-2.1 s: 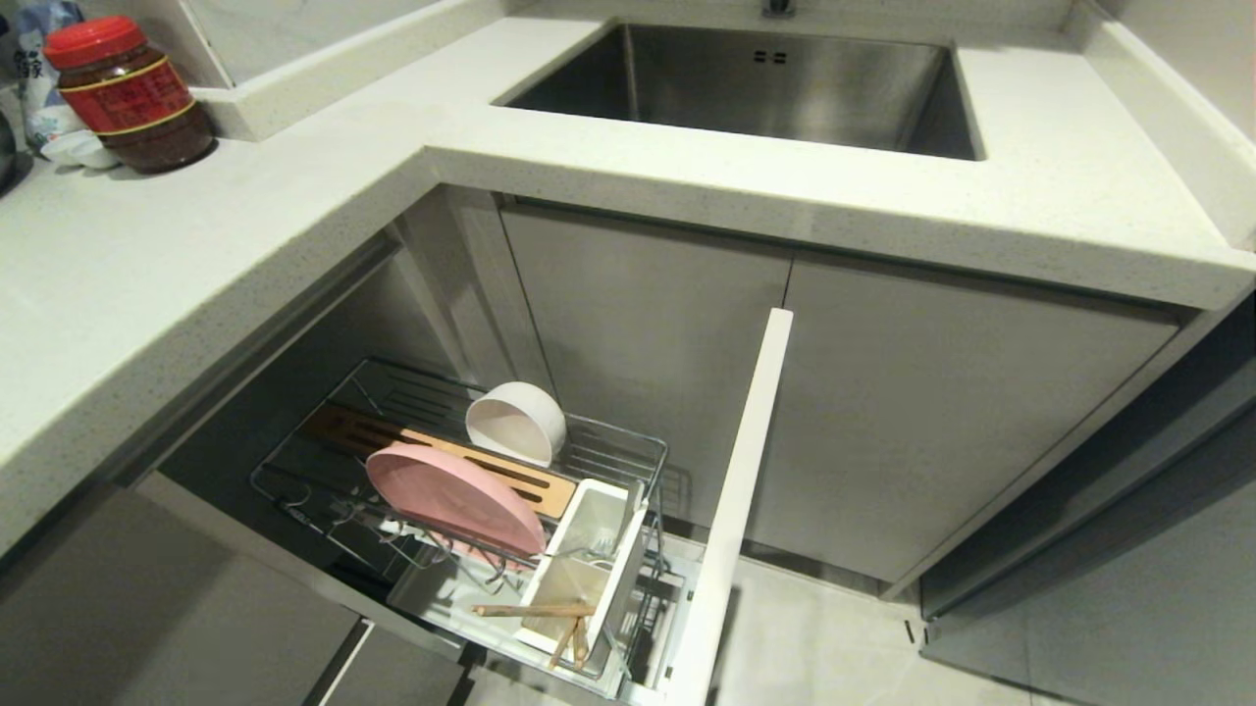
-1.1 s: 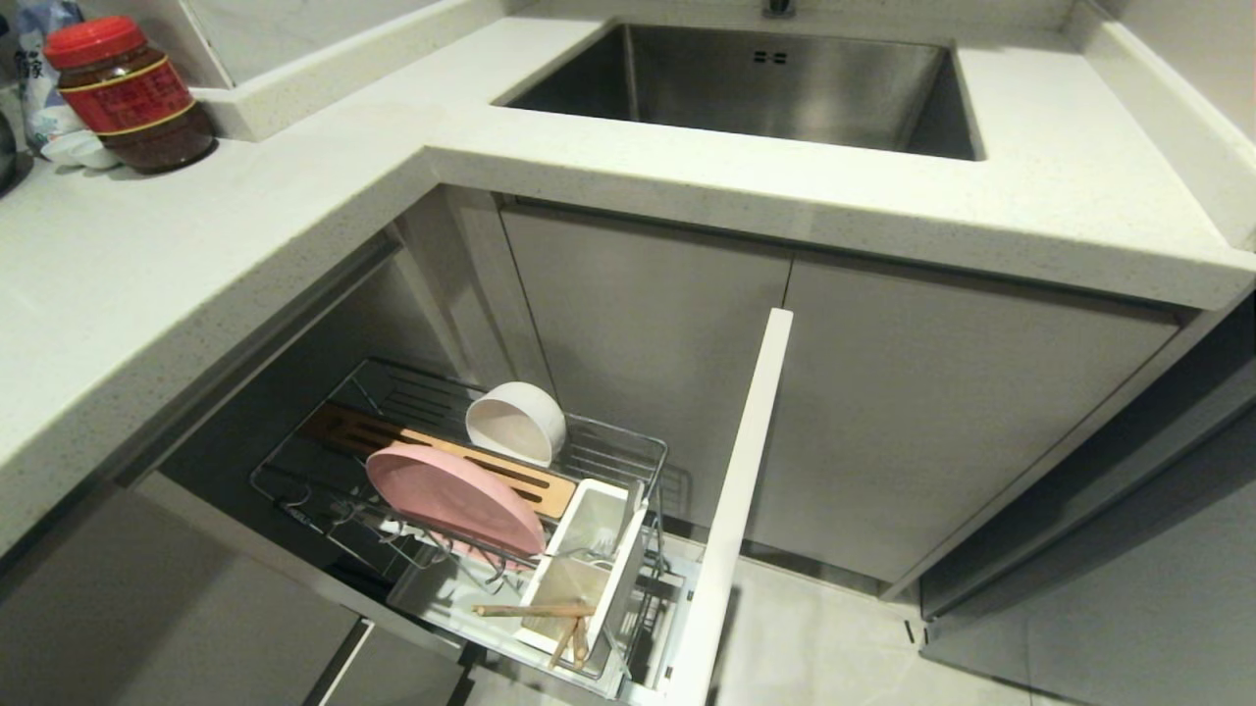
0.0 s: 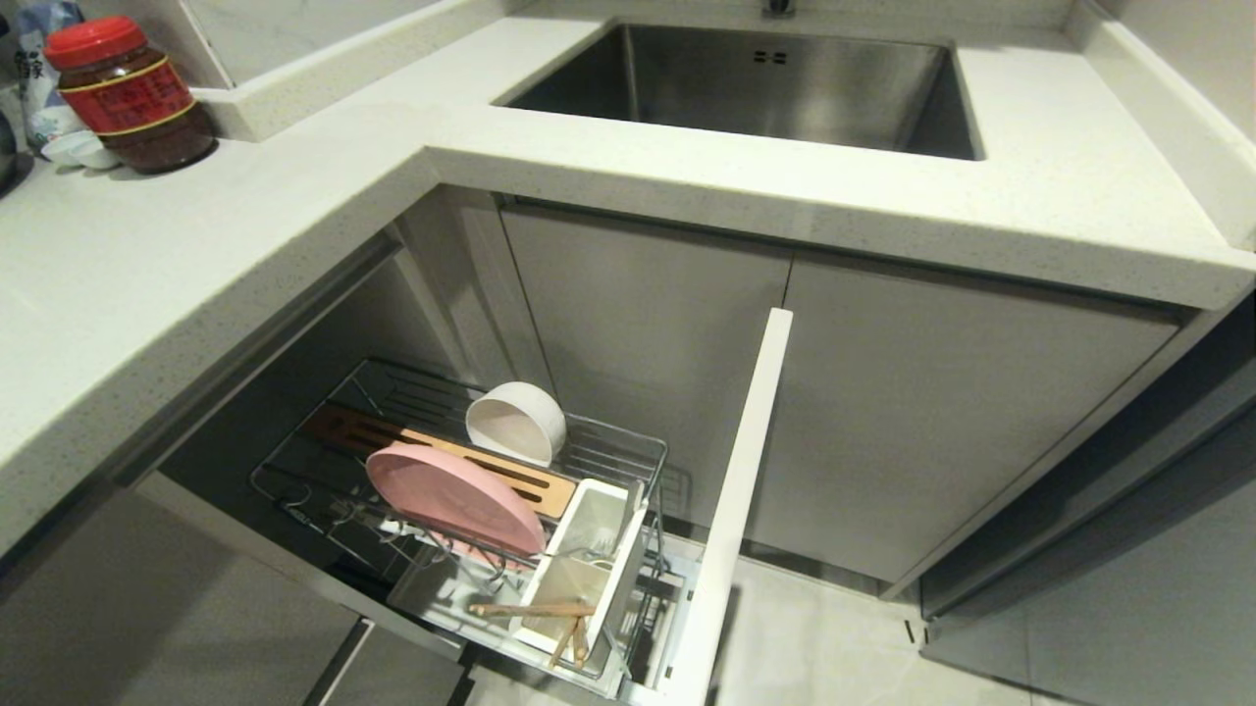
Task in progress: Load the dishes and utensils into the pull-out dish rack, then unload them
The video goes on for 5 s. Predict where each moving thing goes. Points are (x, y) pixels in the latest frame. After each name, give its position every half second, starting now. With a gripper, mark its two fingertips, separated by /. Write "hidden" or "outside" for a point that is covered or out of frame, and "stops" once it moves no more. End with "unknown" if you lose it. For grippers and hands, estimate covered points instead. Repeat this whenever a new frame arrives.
pink plate: (455, 500) (455, 500) (455, 500) (455, 500) (455, 500) (455, 500) (455, 500) (455, 501) (453, 503) (445, 488) (399, 444)
robot's left gripper: outside outside (221, 243)/(222, 241) (345, 375)/(373, 356) (372, 460)/(463, 411) (406, 476)/(503, 420) (420, 491)/(515, 435) (432, 488)/(504, 446) (465, 469)/(483, 459) (466, 456)/(485, 445) (451, 417)/(466, 408)

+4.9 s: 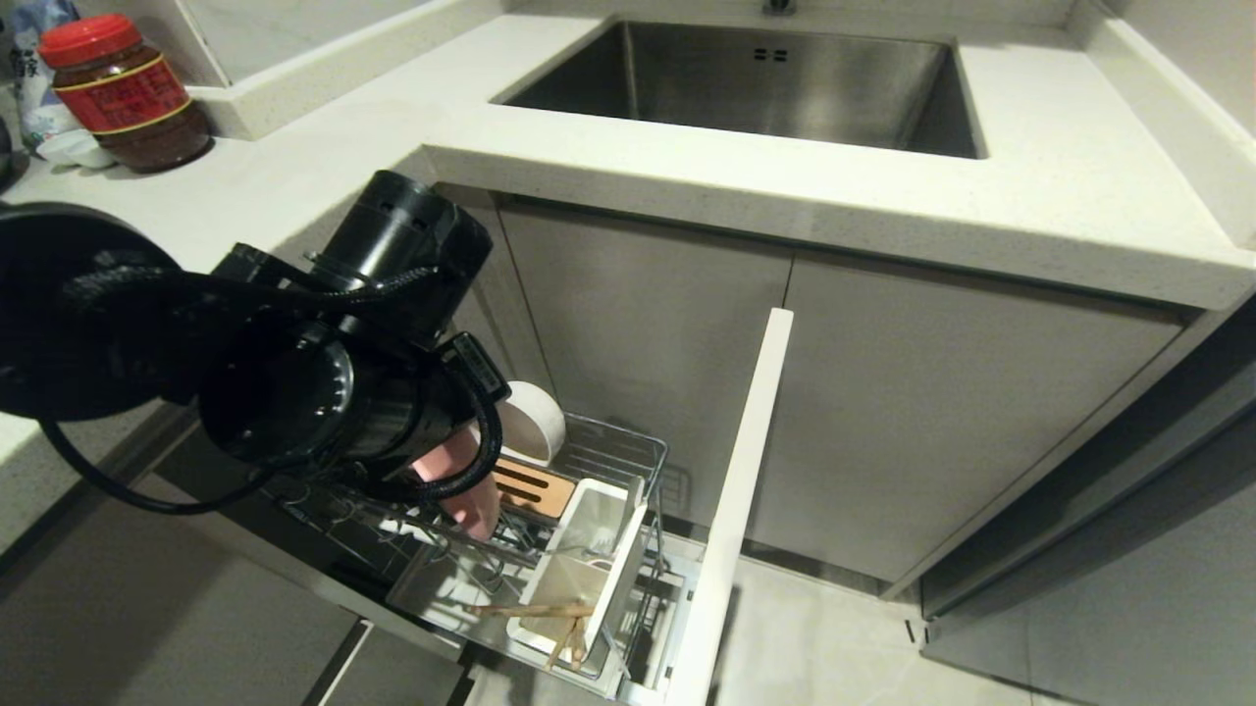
pink plate: (418, 459) (272, 347) (125, 235) (24, 183) (12, 250) hidden (0, 306) (3, 308) (5, 308) (4, 301) (2, 292)
robot's left gripper: (453, 421)/(468, 412) (416, 367)/(433, 355) (95, 141)/(103, 114) outside outside outside outside outside outside outside/(57, 337) outside/(30, 98)

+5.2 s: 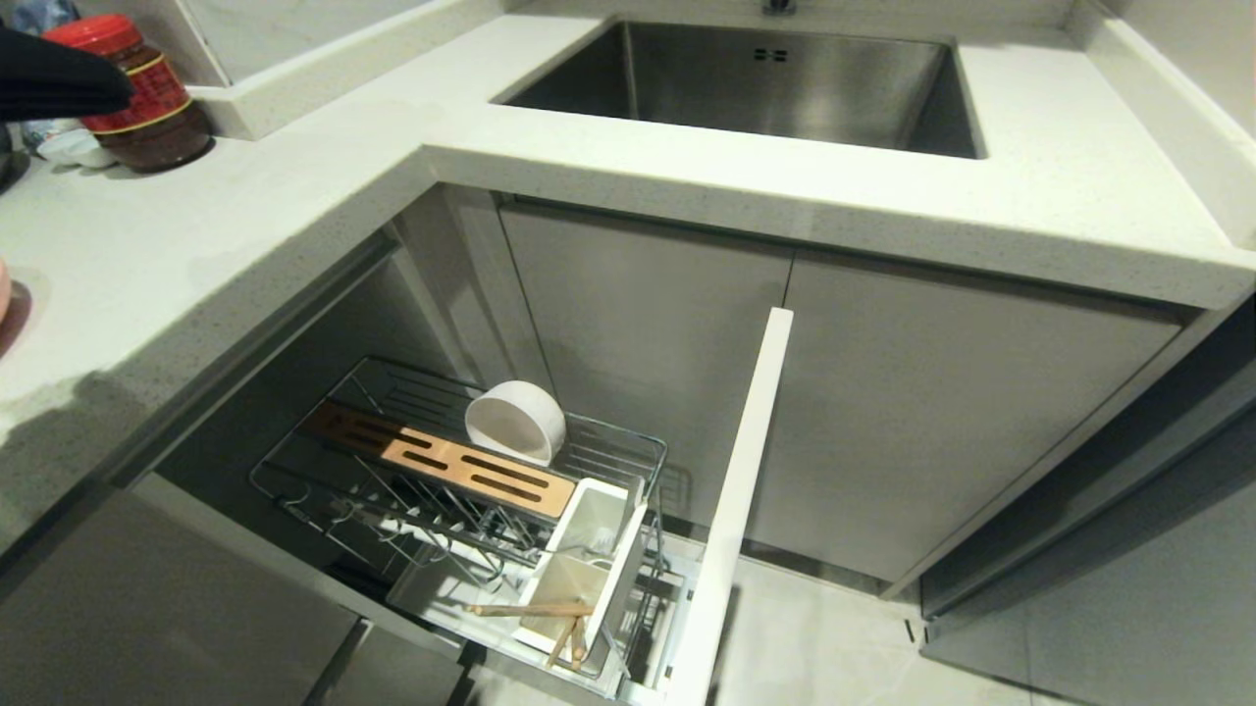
white bowl: (514, 424) (514, 424) (514, 424) (514, 424) (514, 424) (514, 424) (511, 420) (498, 404) (476, 365) (440, 296) hidden
robot's left gripper: (98, 79)/(100, 76) (380, 270)/(382, 269) (474, 377)/(478, 374) (484, 424)/(533, 389) (495, 419)/(556, 375) (503, 418)/(566, 374) (533, 405)/(549, 394) (544, 395)/(545, 394) (527, 342)/(529, 341) (477, 245)/(478, 244) outside

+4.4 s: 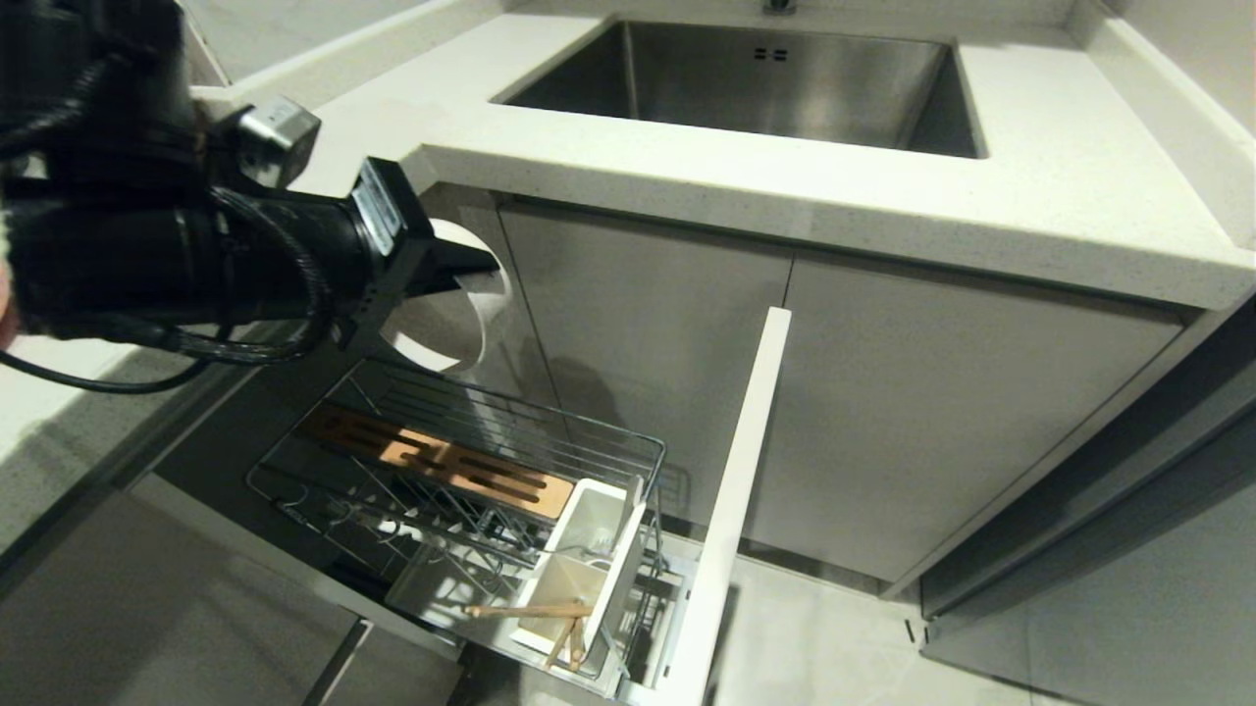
robot's left gripper: (494, 273)/(495, 271) (163, 27)/(162, 22) outside outside outside outside outside outside outside (269, 329)/(272, 329) (427, 475)/(429, 476)

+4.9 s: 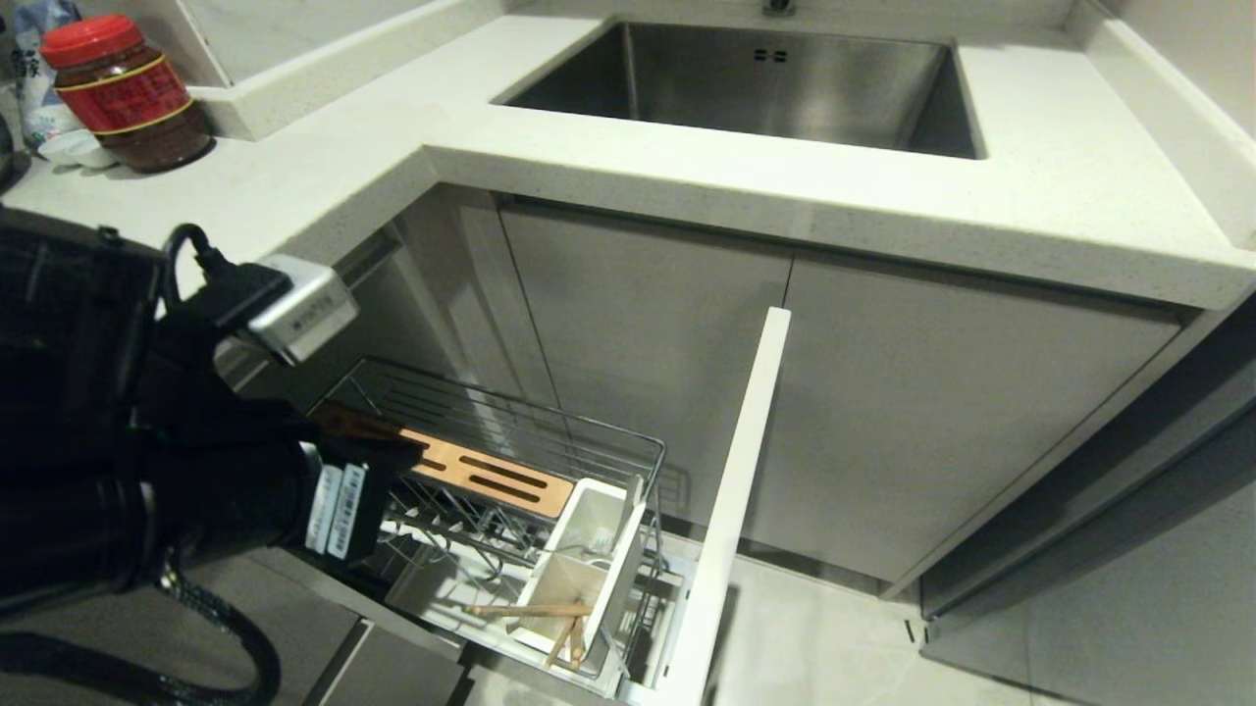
metal fork: (563, 555) (563, 555) (563, 555) (563, 555) (563, 555) (564, 554) (564, 549) (560, 541) (545, 520) (523, 489) (493, 457)
pull-out dish rack drawer: (532, 524) (532, 524) (532, 524) (532, 524) (532, 524) (532, 524) (532, 524) (532, 524) (522, 521) (510, 517) (507, 516)
robot's left gripper: (410, 454)/(412, 455) (440, 548)/(485, 593) (469, 551)/(530, 629) (494, 517)/(554, 599) (513, 517)/(574, 599) (519, 524)/(567, 590) (542, 554)/(544, 557) (541, 547)/(542, 550) (514, 505)/(516, 507) (485, 475)/(488, 477) (465, 453)/(467, 455)

